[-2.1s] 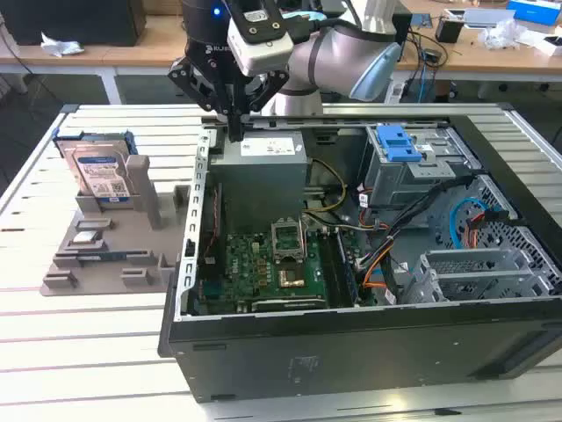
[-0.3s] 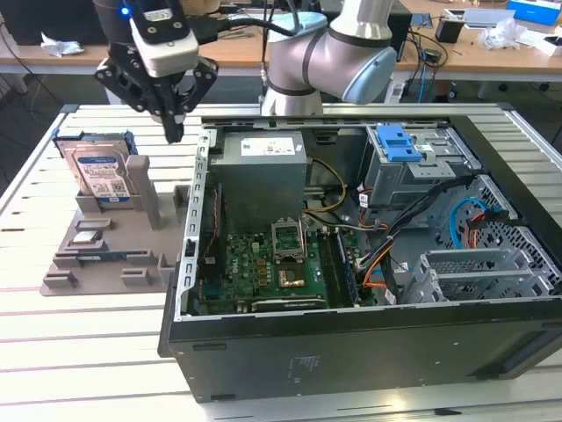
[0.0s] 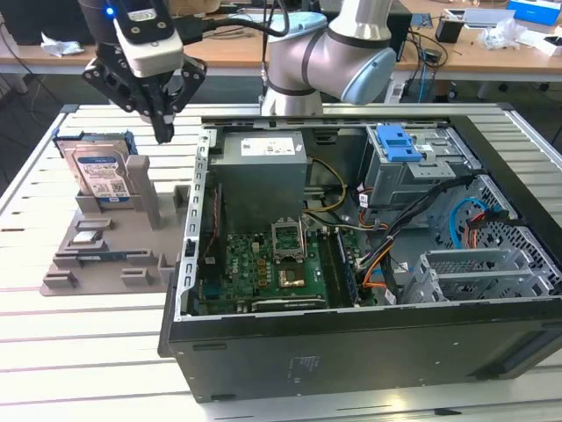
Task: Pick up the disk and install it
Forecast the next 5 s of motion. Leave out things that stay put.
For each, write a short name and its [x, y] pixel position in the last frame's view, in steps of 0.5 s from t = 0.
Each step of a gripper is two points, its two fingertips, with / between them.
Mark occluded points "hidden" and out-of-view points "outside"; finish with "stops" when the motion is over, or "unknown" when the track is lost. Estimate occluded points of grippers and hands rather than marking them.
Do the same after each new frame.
black robot gripper: [162, 142]/[168, 142] [152, 143]/[157, 142] [140, 144]/[145, 142] [126, 144]/[132, 142] [115, 144]/[121, 142] [99, 143]/[105, 141] [85, 142]/[91, 140] [74, 141]/[80, 139] [67, 140]/[73, 138] [61, 140]/[67, 138] [61, 140]/[67, 139]

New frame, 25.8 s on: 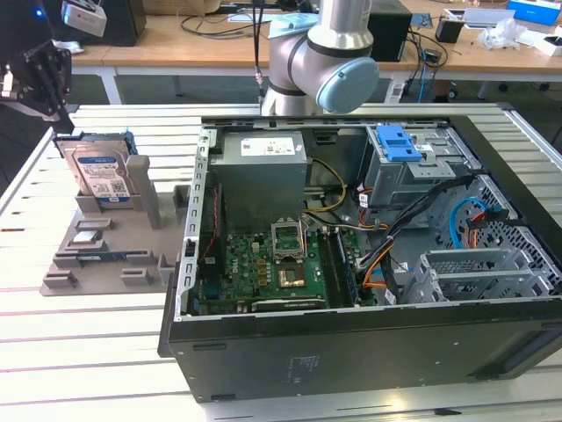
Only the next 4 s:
black robot gripper: [64, 134]/[69, 129] [66, 136]/[71, 129] [67, 138]/[74, 129] [69, 140]/[77, 129] [71, 142]/[80, 128] [72, 145]/[82, 130] [73, 148]/[83, 133] [74, 151]/[85, 136] [75, 154]/[86, 139]

